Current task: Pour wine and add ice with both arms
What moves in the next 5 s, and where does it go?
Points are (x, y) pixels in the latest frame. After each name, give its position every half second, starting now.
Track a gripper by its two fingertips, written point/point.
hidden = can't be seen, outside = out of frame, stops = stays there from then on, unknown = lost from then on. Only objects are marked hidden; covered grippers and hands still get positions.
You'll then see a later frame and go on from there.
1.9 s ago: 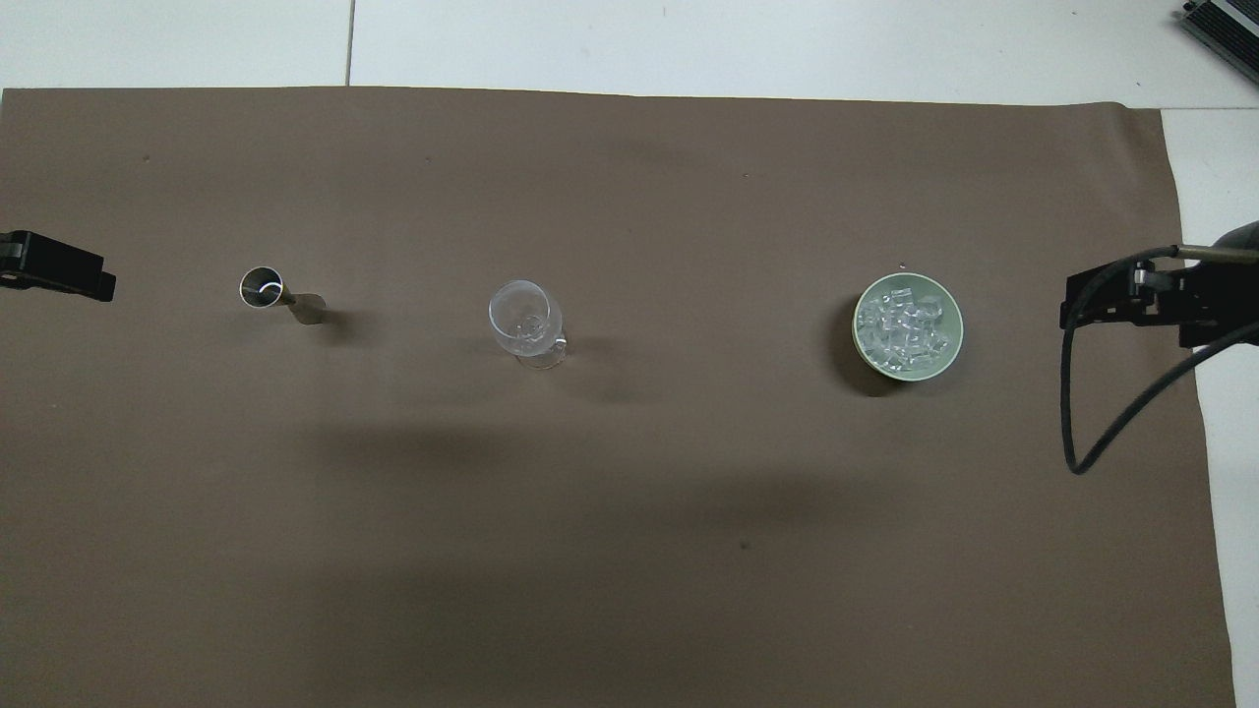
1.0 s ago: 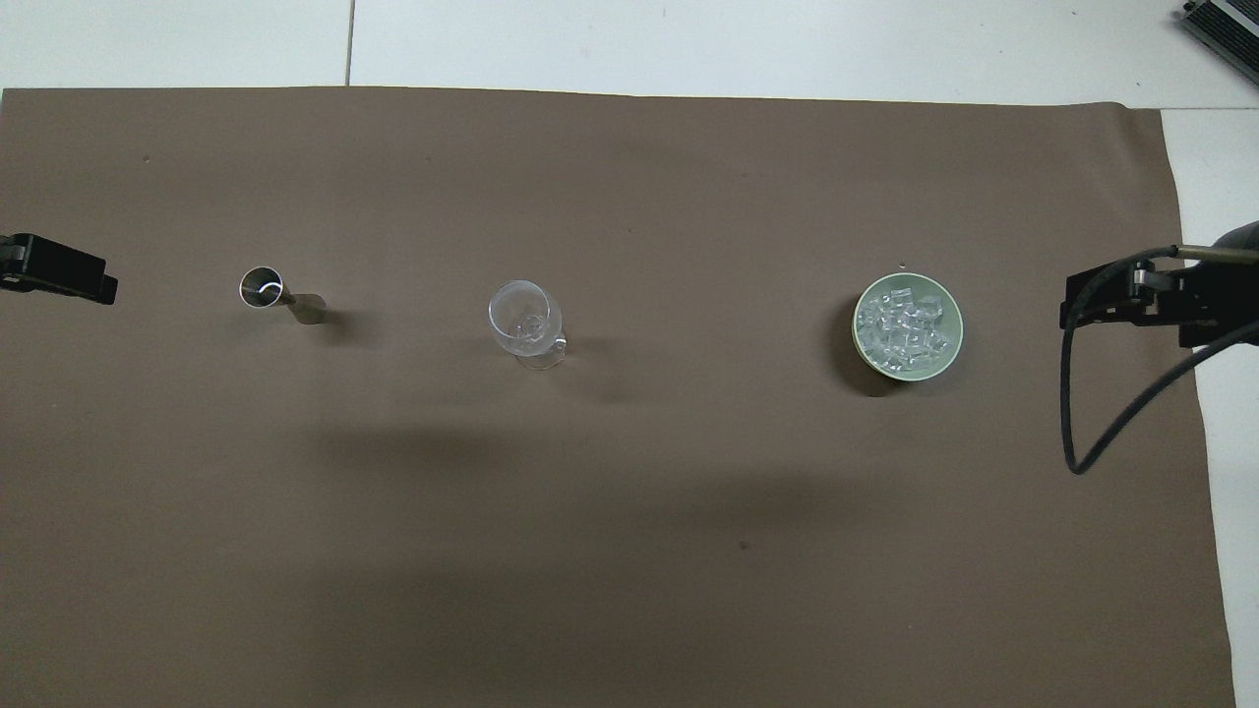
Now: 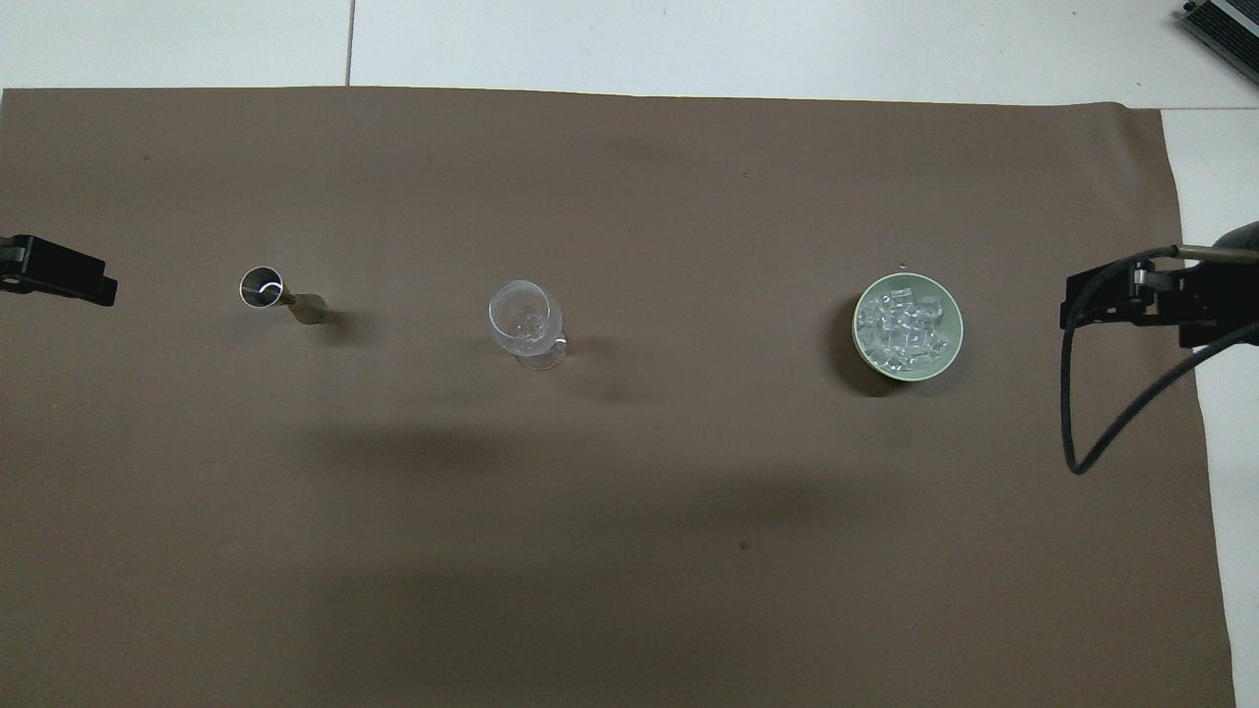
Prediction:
robot's left gripper: (102, 291)/outside (98, 285)/outside (84, 297)/(12, 255) (116, 298)/(90, 238) (134, 319)/(130, 255) (171, 330)/(169, 266) (239, 324)/(241, 260) (271, 326)/(269, 260) (277, 324)/(276, 258) (294, 318)/(294, 263) (296, 319)/(295, 265)

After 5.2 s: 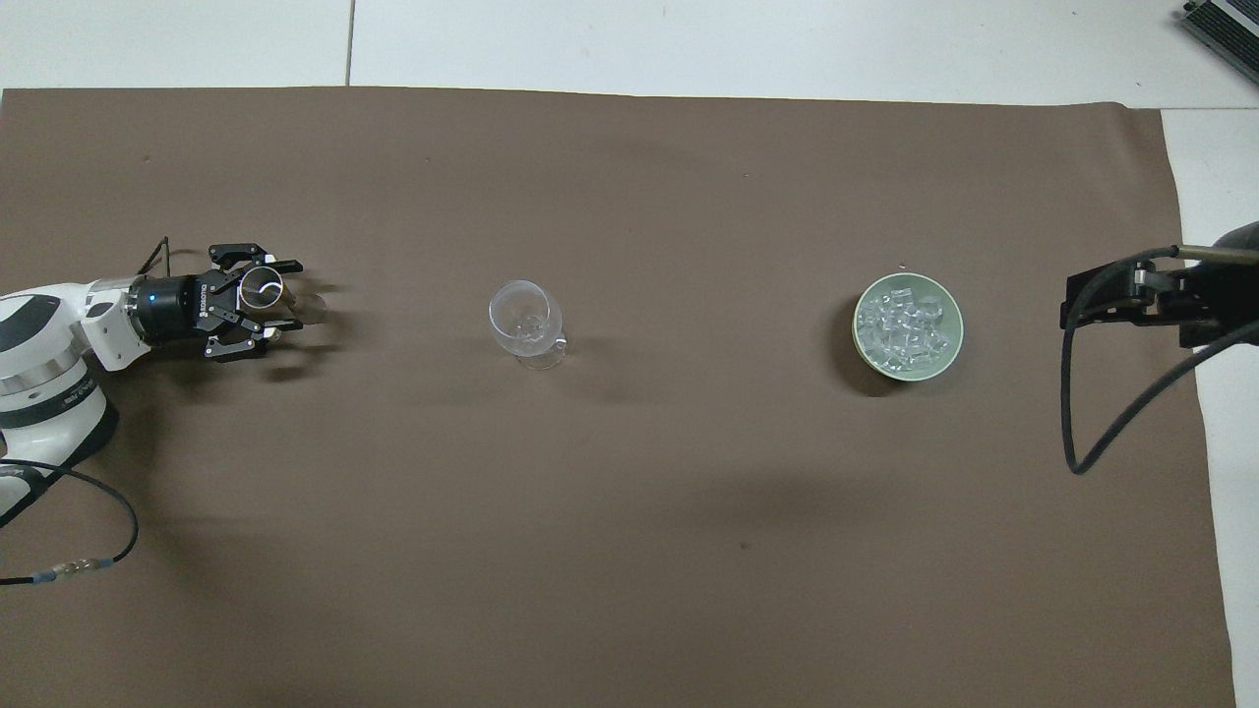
metal jigger: (281, 297) (281, 297) (281, 297) (281, 296) (266, 280) (284, 268) (328, 263) (384, 272) (429, 289) (433, 287) (446, 279)
robot's left gripper: (295, 318)/(294, 266) (294, 316)/(292, 269) (296, 308)/(294, 276) (297, 301)/(296, 284) (284, 286)/(283, 268) (304, 273)/(304, 254) (375, 277)/(376, 258) (427, 292)/(428, 274) (451, 300)/(452, 281) (440, 286)/(439, 267) (461, 287)/(460, 268)

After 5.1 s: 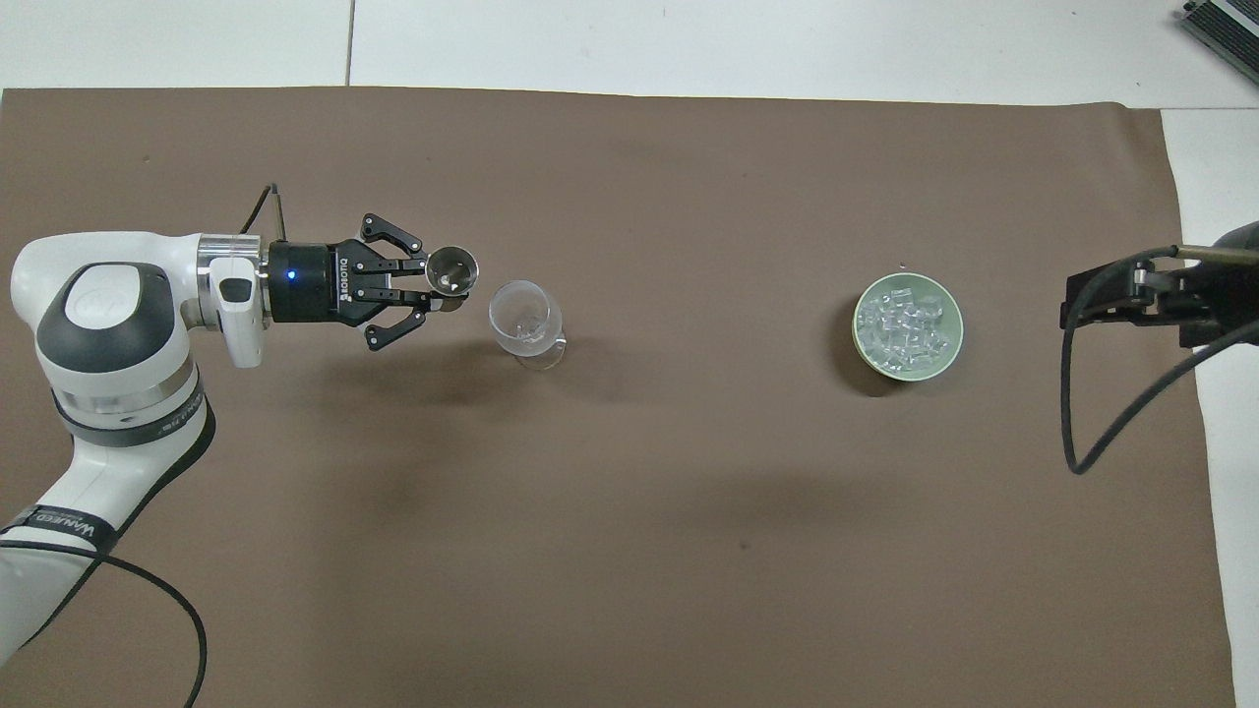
metal jigger: (450, 277) (452, 280) (452, 281) (457, 282) (461, 284) (462, 285) (463, 287) (464, 290) (464, 292) (464, 295) (471, 300)
robot's left gripper: (461, 287)/(460, 267) (459, 289)/(458, 269) (461, 289)/(460, 269) (456, 291)/(455, 272) (465, 293)/(464, 274) (466, 294)/(465, 275) (464, 294)/(463, 274) (462, 300)/(461, 281) (454, 301)/(453, 281) (456, 305)/(455, 286) (473, 315)/(472, 296)

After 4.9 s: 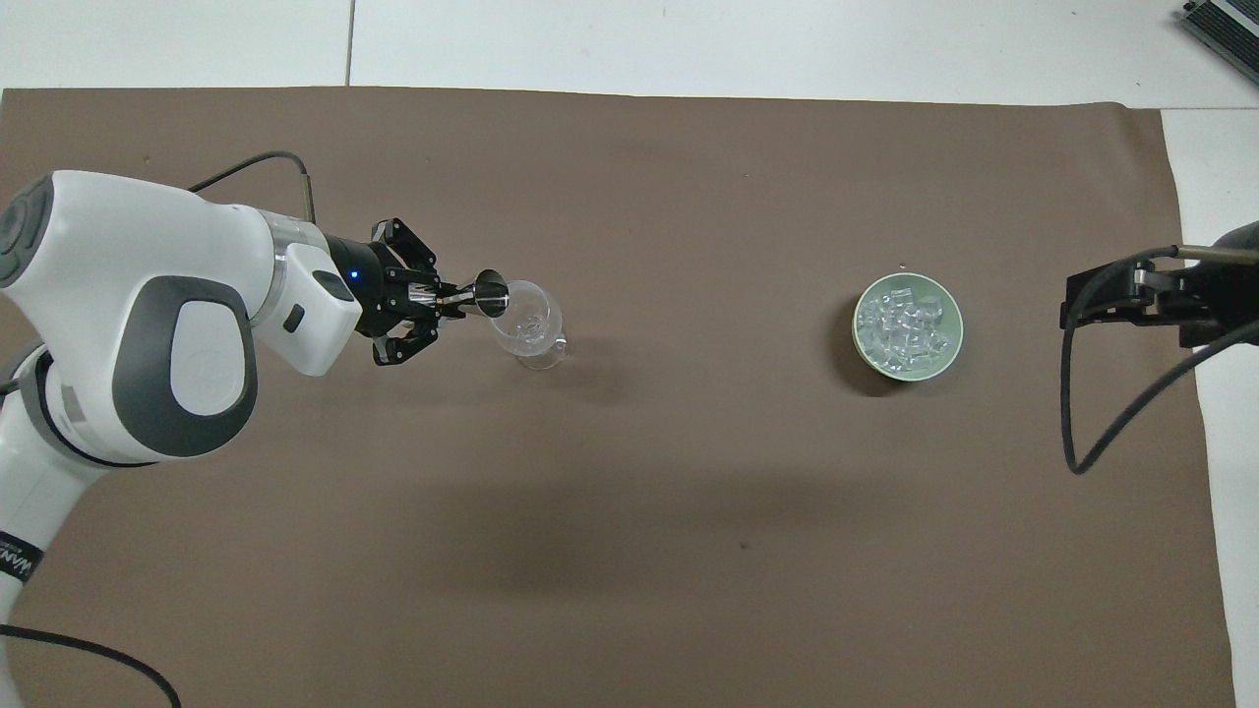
metal jigger: (466, 299) (490, 305) (488, 305) (477, 305) (467, 304) (466, 306) (471, 311) (477, 314) (415, 277) (376, 268) (265, 269)
robot's left gripper: (466, 314)/(465, 294) (470, 313)/(469, 293) (463, 312)/(462, 293) (447, 317)/(445, 297) (439, 314)/(435, 294) (435, 326)/(431, 306) (443, 333)/(438, 313) (436, 329)/(431, 310) (385, 297)/(379, 277) (312, 274)/(309, 255) (251, 286)/(253, 267)

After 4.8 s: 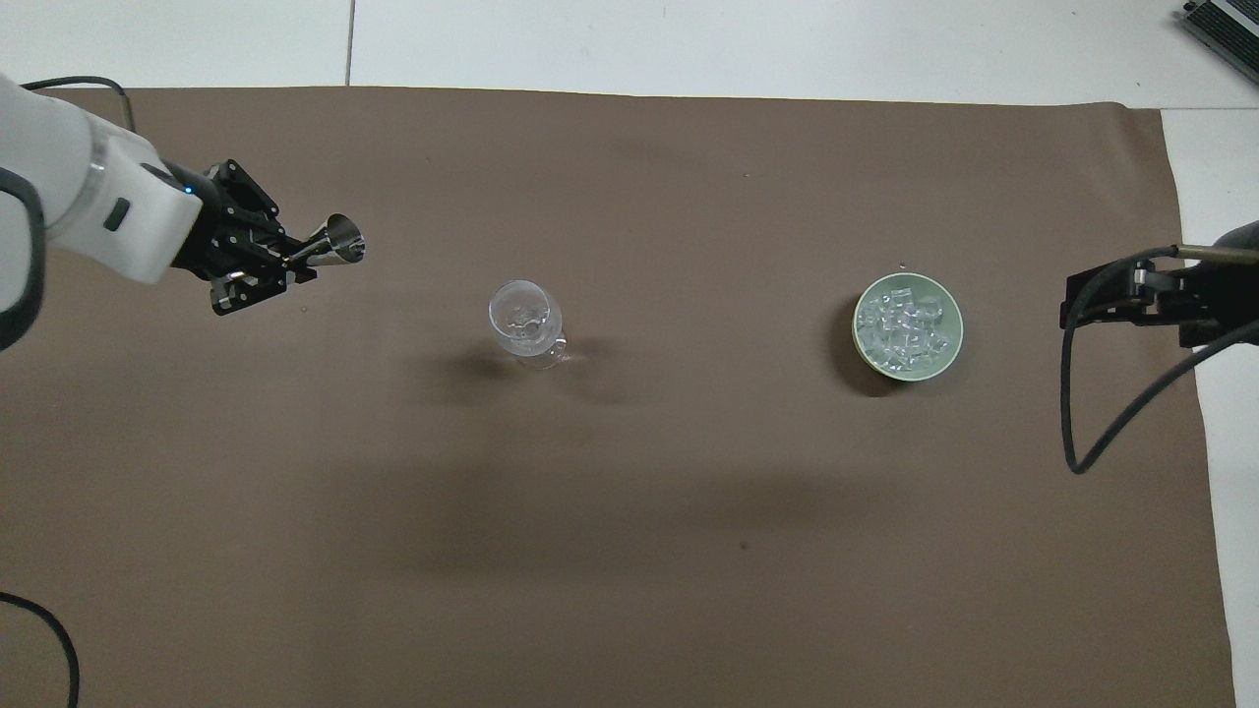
metal jigger: (323, 250) (208, 287) (207, 301) (225, 332) (220, 344) (218, 353) (224, 349) (222, 340) (222, 330) (222, 321) (222, 312)
robot's left gripper: (276, 267)/(276, 248) (229, 304)/(232, 285) (246, 325)/(248, 307) (256, 345)/(257, 329) (254, 355)/(256, 338) (241, 364)/(242, 347) (245, 354)/(245, 338) (245, 344)/(245, 328) (244, 335)/(243, 319) (243, 323)/(241, 307) (244, 315)/(241, 299)

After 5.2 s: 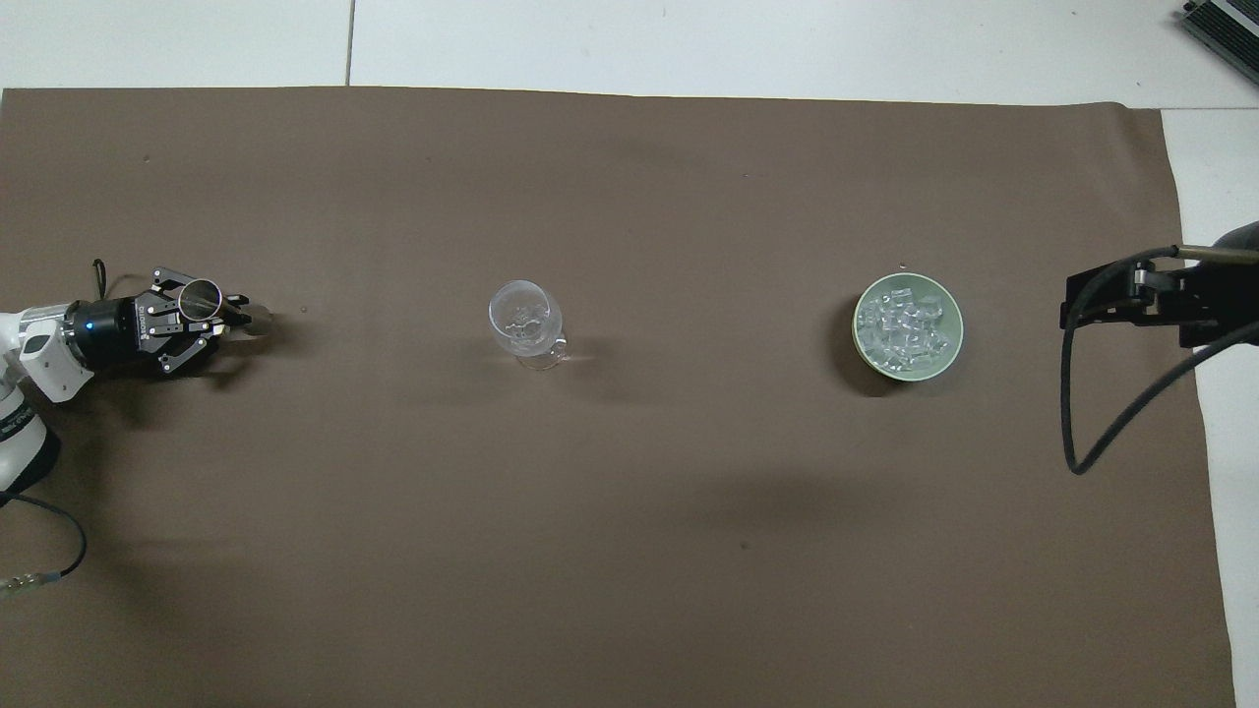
robot's left gripper: (244, 314)/(241, 299) (236, 319)/(231, 285) (182, 320)/(174, 279) (120, 325)/(116, 282) (93, 271)/(86, 226) (110, 247)/(83, 204) (138, 256)/(83, 242) (113, 301)/(16, 294) (115, 308)/(16, 305) (139, 308)/(42, 302) (121, 311)/(19, 304)
robot's right gripper: (1182, 334)/(1069, 318) (1182, 334)/(1069, 318) (1182, 334)/(1069, 318) (1182, 334)/(1069, 318) (1183, 334)/(1070, 317) (1173, 334)/(1062, 318) (1070, 311)/(976, 300) (966, 308)/(888, 305) (940, 309)/(874, 310) (920, 313)/(887, 315) (915, 315)/(899, 316)

